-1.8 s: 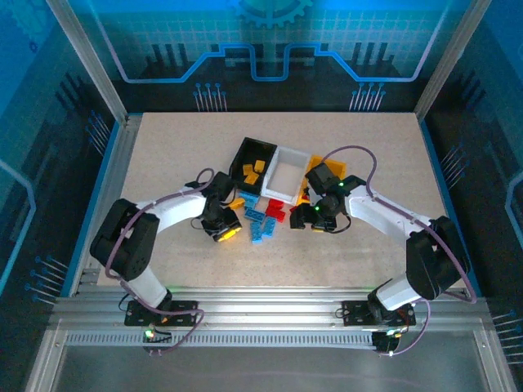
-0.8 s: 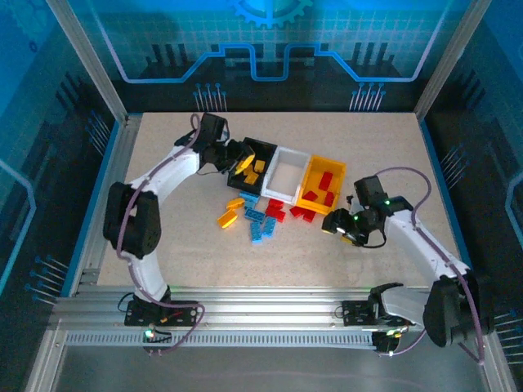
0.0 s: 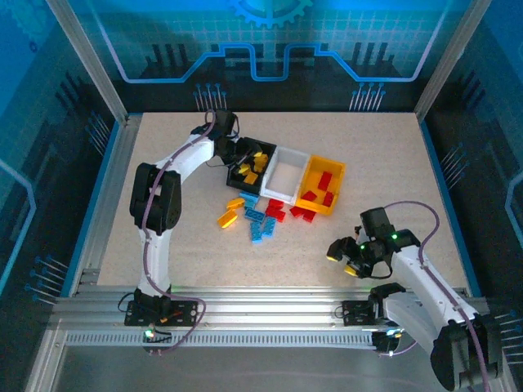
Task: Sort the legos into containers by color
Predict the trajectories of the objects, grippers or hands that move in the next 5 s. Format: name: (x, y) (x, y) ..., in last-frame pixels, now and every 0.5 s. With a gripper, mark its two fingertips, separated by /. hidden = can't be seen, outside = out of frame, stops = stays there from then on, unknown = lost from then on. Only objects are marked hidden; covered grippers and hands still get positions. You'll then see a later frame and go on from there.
black bin: (251, 166) (249, 165) (245, 163) (241, 161) stops
white bin: (285, 175) (284, 175) (279, 173) (274, 170) (270, 168) (272, 166) stops
yellow bin: (320, 185) (319, 185) (314, 182) (309, 180) (304, 178) (307, 172) (309, 169) stops
small yellow brick: (261, 158) (261, 157) (257, 155) (253, 152) (248, 150) stops
small yellow brick: (258, 167) (257, 167) (252, 165) (248, 163) stops
small yellow brick: (246, 170) (244, 169) (240, 167) (236, 165) stops
small yellow brick: (251, 178) (249, 178) (245, 176) (241, 174) (236, 171) (239, 173) stops
long red brick: (324, 180) (323, 180) (318, 179) (314, 177) (310, 175) (311, 169) (312, 165) stops
small red brick: (309, 196) (307, 196) (303, 194) (298, 192) (293, 190) (297, 185) (300, 182) stops
small red brick: (328, 198) (326, 199) hidden hidden hidden hidden (318, 181) stops
small red brick: (309, 215) (309, 215) (308, 215) (307, 215) (306, 216) (306, 216) (308, 216) (313, 218) (317, 220) (314, 191) (311, 173)
robot's left gripper: (247, 167)/(258, 156) (240, 174)/(254, 160) (223, 199)/(239, 184) (217, 209)/(234, 193) (217, 211)/(234, 195) (217, 213)/(234, 196) (216, 219)/(233, 202) (213, 225)/(231, 207) stops
robot's right gripper: (329, 256)/(344, 268) (317, 252)/(332, 262) (314, 216)/(329, 225) (308, 200)/(323, 208) (307, 208)/(322, 213) (321, 194)/(337, 200) (303, 212)/(319, 217) (304, 216)/(319, 220) (315, 219)/(321, 220) (309, 185)/(316, 187) (305, 168)/(316, 171)

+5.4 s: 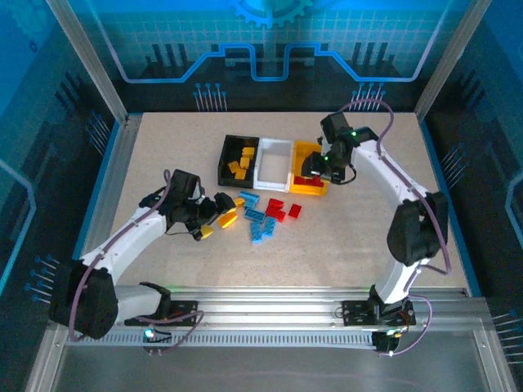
small red brick: (294, 211) (294, 211) (294, 211) (296, 212) (308, 212) (310, 176) (309, 172) hidden hidden hidden hidden
long red brick: (275, 214) (275, 214) (275, 214) (279, 213) (283, 215) (283, 215) (283, 215) (283, 215) (283, 215) (284, 216) (298, 206)
robot's right gripper: (306, 176)/(321, 180) (289, 218)/(312, 220) (284, 213)/(303, 214) (290, 209)/(304, 210) (303, 210)/(311, 211) (303, 177)/(311, 179) (304, 170)/(318, 173) (302, 182)/(319, 183) (285, 217)/(302, 211) (279, 214)/(293, 208) (281, 214)/(290, 211)

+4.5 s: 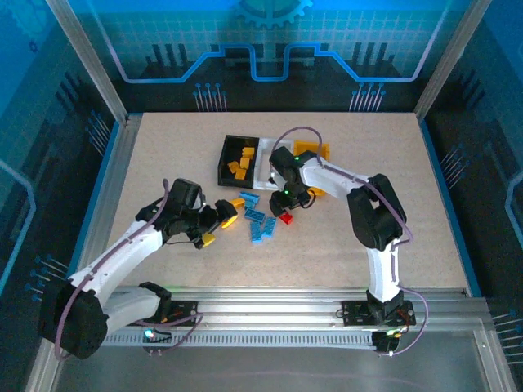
long red brick: (284, 216) (298, 206) (312, 195) (327, 185) (320, 165) (315, 166) (310, 166) (306, 165) (305, 165) (305, 165) hidden
robot's left gripper: (215, 236)/(235, 217) (214, 237)/(234, 218) (217, 236)/(237, 216) (220, 234)/(240, 215) (220, 234)/(239, 215) (219, 236)/(239, 216) (222, 235)/(241, 215) (223, 233)/(243, 213) (224, 232)/(243, 213) (224, 229)/(242, 209) (217, 234)/(236, 214)
robot's right gripper: (279, 214)/(293, 208) (281, 214)/(290, 211) (299, 219)/(306, 217) (321, 182)/(326, 186) (315, 161)/(319, 165) (310, 161)/(314, 166) (309, 159)/(313, 164) (305, 156)/(314, 166) (291, 183)/(305, 190) (268, 225)/(284, 226) (267, 215)/(285, 215)

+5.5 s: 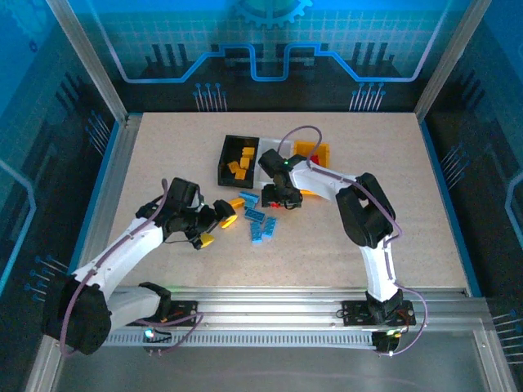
long yellow brick: (227, 219) (227, 219) (227, 219) (227, 219) (227, 219) (227, 219) (227, 219) (227, 219) (226, 218) (222, 220) (217, 224)
small red brick: (278, 202) (278, 203) (280, 204) (291, 203) (300, 188) (310, 172) stops
robot's left gripper: (213, 237)/(233, 217) (211, 239)/(231, 219) (209, 238)/(228, 218) (203, 236)/(222, 215) (201, 230)/(223, 210) (195, 218)/(222, 207) (214, 211)/(237, 217) (218, 216)/(238, 222) (219, 219)/(231, 223) (218, 223)/(227, 225) (216, 225)/(224, 225)
robot's right gripper: (269, 205)/(289, 205) (269, 200)/(286, 201) (273, 202)/(286, 202) (293, 190)/(306, 192) (305, 167)/(318, 170) (301, 167)/(317, 171) (312, 169)/(331, 175) (319, 193)/(338, 199) (319, 193)/(338, 199) (314, 186)/(333, 192) (315, 194)/(334, 200)

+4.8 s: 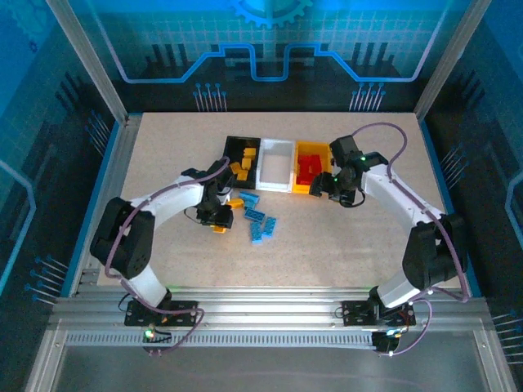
long yellow brick: (220, 224) (212, 213) (215, 180) (225, 156) (233, 157) (241, 158) stops
long yellow brick: (234, 203) (234, 203) (234, 203) (234, 203) (234, 203) (234, 203) (234, 203) (234, 203) (230, 212) (225, 226) (225, 226)
small blue brick: (249, 205) (249, 205) (249, 205) (249, 205) (249, 205) (249, 205) (249, 205) (249, 205) (245, 217) (242, 229) (244, 228)
long blue brick: (256, 233) (256, 233) (256, 233) (256, 233) (256, 233) (256, 233) (256, 233) (256, 233) (258, 238) (261, 240) (262, 242)
robot's left gripper: (218, 225)/(226, 227) (211, 219)/(218, 216) (220, 176)/(224, 169) (227, 155)/(233, 147) (229, 157)/(243, 145) (223, 206)/(245, 204) (225, 198)/(245, 202) (230, 194)/(248, 199) (227, 208)/(242, 211) (219, 222)/(237, 224) (216, 229)/(234, 231)
robot's right gripper: (315, 194)/(334, 200) (315, 201)/(334, 207) (308, 214)/(327, 220) (305, 221)/(326, 227) (305, 216)/(326, 221) (298, 207)/(318, 211) (293, 209)/(313, 214) (291, 208)/(311, 211) (291, 212)/(311, 215) (297, 217)/(317, 221) (294, 220)/(315, 224)

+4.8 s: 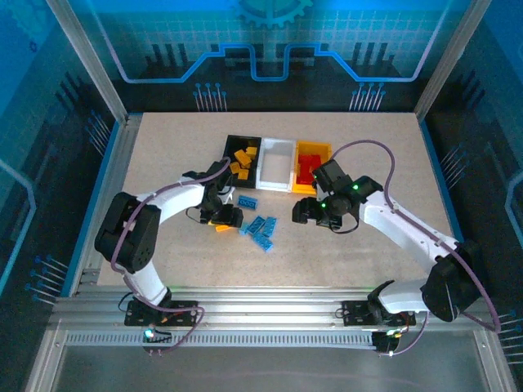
long yellow brick: (225, 226) hidden hidden (224, 224) (223, 217) (222, 187) (235, 176) (243, 170) stops
small blue brick: (244, 228) (244, 228) (244, 228) (244, 228) (244, 228) (244, 228) (244, 228) (244, 228) (244, 228) (240, 227) (230, 224)
long blue brick: (269, 227) (269, 227) (269, 227) (269, 227) (269, 227) (269, 227) (269, 227) (269, 227) (269, 227) (273, 228) (282, 231)
robot's left gripper: (217, 223)/(237, 226) (218, 235)/(233, 237) (213, 228)/(231, 231) (219, 224)/(230, 227) (222, 222)/(228, 223) (222, 179)/(227, 177) (235, 165)/(243, 162) (226, 173)/(238, 168) (210, 207)/(223, 202) stops
robot's right gripper: (297, 219)/(317, 223) (288, 220)/(308, 223) (286, 220)/(307, 222) (289, 221)/(310, 223) (289, 221)/(310, 223) (293, 228)/(314, 230) (299, 231)/(321, 231) (283, 229)/(303, 229) (264, 223)/(282, 222) (263, 226)/(281, 224) (277, 232)/(294, 231)

